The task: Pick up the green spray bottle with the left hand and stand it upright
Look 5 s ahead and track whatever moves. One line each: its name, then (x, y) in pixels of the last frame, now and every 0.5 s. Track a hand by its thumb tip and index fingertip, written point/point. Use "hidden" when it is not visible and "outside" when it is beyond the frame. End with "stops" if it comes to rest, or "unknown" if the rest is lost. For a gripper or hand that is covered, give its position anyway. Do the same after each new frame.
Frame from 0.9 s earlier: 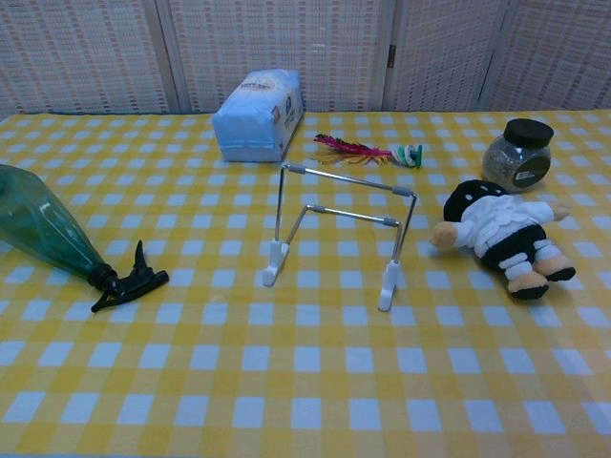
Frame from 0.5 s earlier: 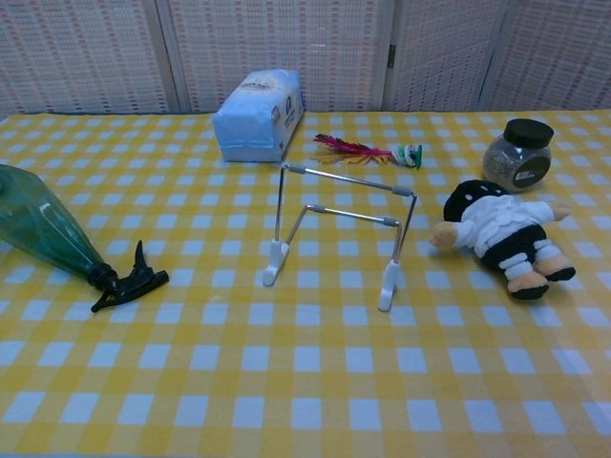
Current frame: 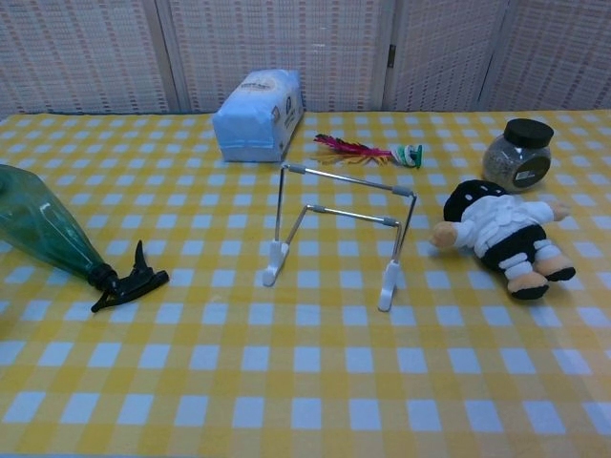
green spray bottle: (57, 236) (57, 236) (57, 236) (58, 234) (61, 220) (61, 166) (39, 144) (36, 150) (34, 163) (32, 168) (32, 173)
left robot hand: outside (46, 277)/(84, 232) (79, 285)/(111, 248) (90, 281)/(113, 259) (89, 257)/(105, 238) (84, 170)/(96, 138) outside outside outside outside outside

